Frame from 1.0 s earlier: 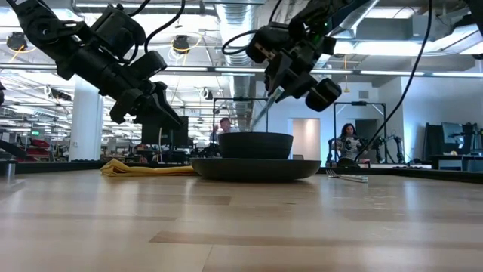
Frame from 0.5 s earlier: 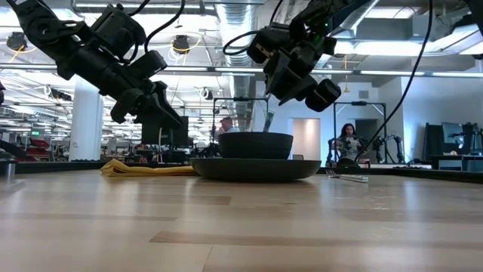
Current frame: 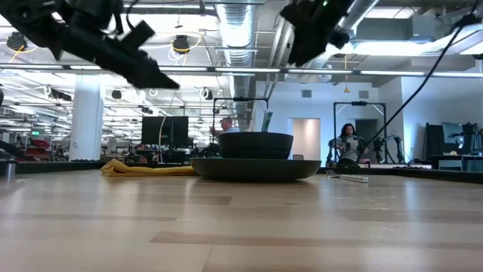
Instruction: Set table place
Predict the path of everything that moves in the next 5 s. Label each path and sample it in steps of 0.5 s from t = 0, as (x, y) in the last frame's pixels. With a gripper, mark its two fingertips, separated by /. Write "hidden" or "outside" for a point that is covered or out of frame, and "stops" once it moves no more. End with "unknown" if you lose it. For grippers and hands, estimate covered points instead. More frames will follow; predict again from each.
robot's left gripper: (177, 86)/(179, 89) (153, 63)/(157, 63) (139, 74)/(143, 73) (131, 82)/(136, 81) (124, 83)/(129, 83) (123, 87)/(128, 87) stops
robot's right gripper: (290, 64)/(297, 67) (337, 52)/(342, 54) (369, 60)/(371, 64) (374, 71)/(376, 75) (375, 79)/(377, 81) (369, 78)/(371, 81) stops

